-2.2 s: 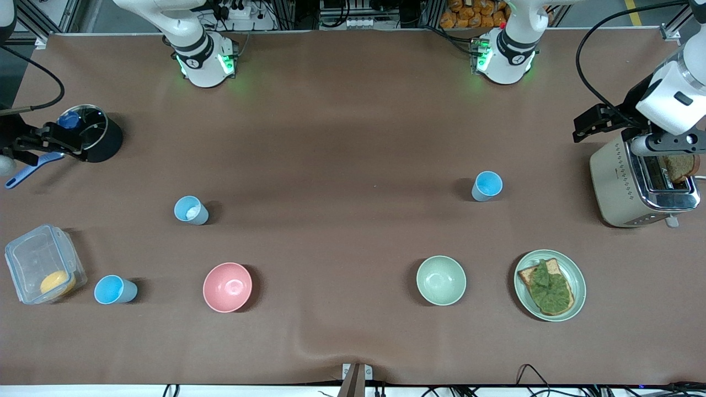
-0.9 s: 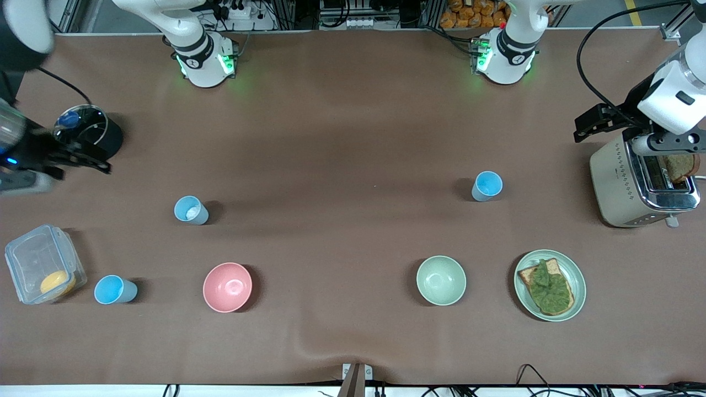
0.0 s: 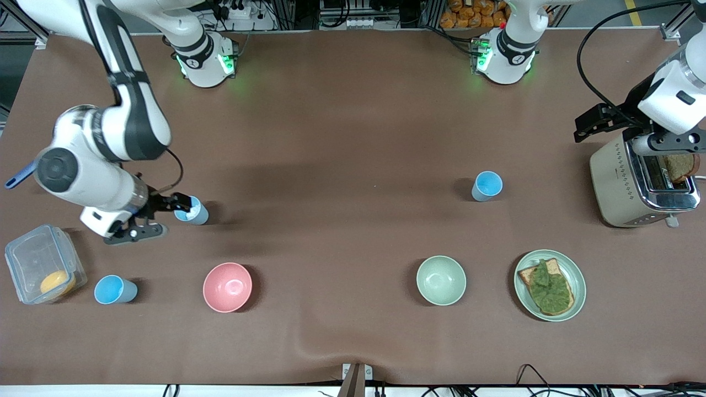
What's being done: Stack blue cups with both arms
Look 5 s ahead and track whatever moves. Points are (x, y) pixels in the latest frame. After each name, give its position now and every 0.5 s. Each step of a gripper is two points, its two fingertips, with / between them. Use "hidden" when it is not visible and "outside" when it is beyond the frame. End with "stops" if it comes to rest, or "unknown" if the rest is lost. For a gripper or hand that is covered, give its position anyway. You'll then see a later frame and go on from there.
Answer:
pale blue cup: (191, 211) (191, 211) (192, 211) (193, 212) (223, 209) (255, 206) hidden hidden (365, 186) stops
robot's right gripper: (153, 215)/(186, 209) (193, 212)/(222, 210) (195, 207)/(222, 206) (206, 208)/(211, 208) (206, 212)/(207, 212) (276, 196)/(278, 196) (371, 186)/(372, 186) (369, 186)/(375, 186) (357, 175)/(385, 176) (289, 181)/(325, 189) (173, 190)/(211, 198)

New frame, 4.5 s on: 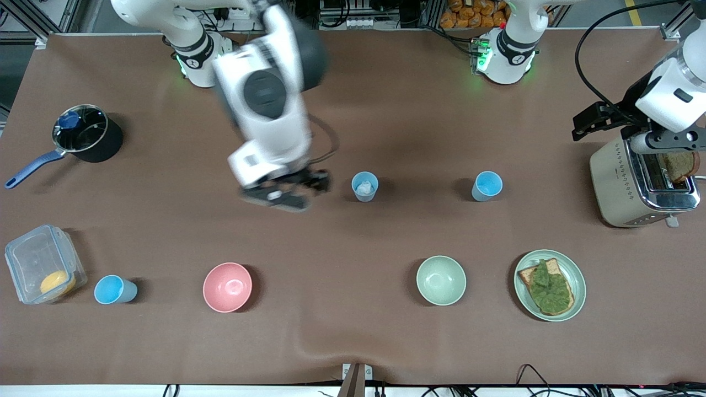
robot's left gripper: (575, 137)/(620, 136) (565, 135)/(609, 134) (559, 134)/(604, 133) (550, 134)/(594, 133) (544, 159)/(586, 157) (522, 176)/(560, 174) (488, 195)/(521, 195) (458, 197)/(489, 200) (458, 191)/(488, 193) stops
robot's right gripper: (277, 184)/(314, 193) (165, 187)/(203, 195) (89, 166)/(128, 169) (72, 163)/(112, 165) (60, 154)/(101, 154) stops

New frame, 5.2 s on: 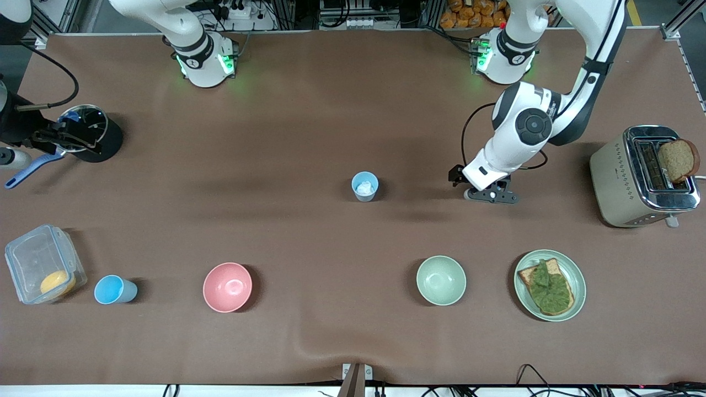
bright blue cup: hidden hidden hidden hidden (490, 193) (478, 193) (452, 183) (422, 178) (390, 175) (369, 176) (367, 177)
robot's left gripper: (455, 184)/(485, 188) (461, 181)/(491, 183) (460, 182)/(487, 184) (472, 186)/(481, 188) (481, 192)/(482, 192) (464, 190)/(465, 190) (439, 178)/(440, 179) (408, 174)/(409, 174) (376, 168)/(377, 168) (360, 173)/(361, 173) (355, 174)/(356, 174)

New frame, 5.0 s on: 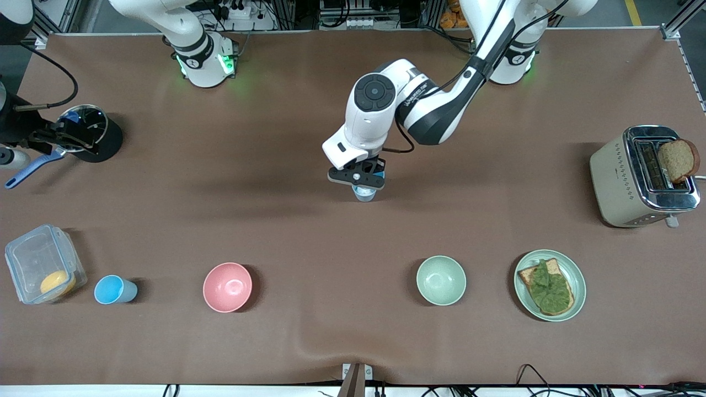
robot's left gripper: (354, 174)/(355, 174) (353, 177)/(354, 177) (352, 174)/(353, 174) (355, 176)/(355, 176) (349, 177)/(363, 179) (350, 185)/(383, 189) (436, 192)/(474, 191) (528, 147)/(570, 145) (577, 116)/(619, 110) (590, 109)/(633, 104) (592, 125)/(635, 119)

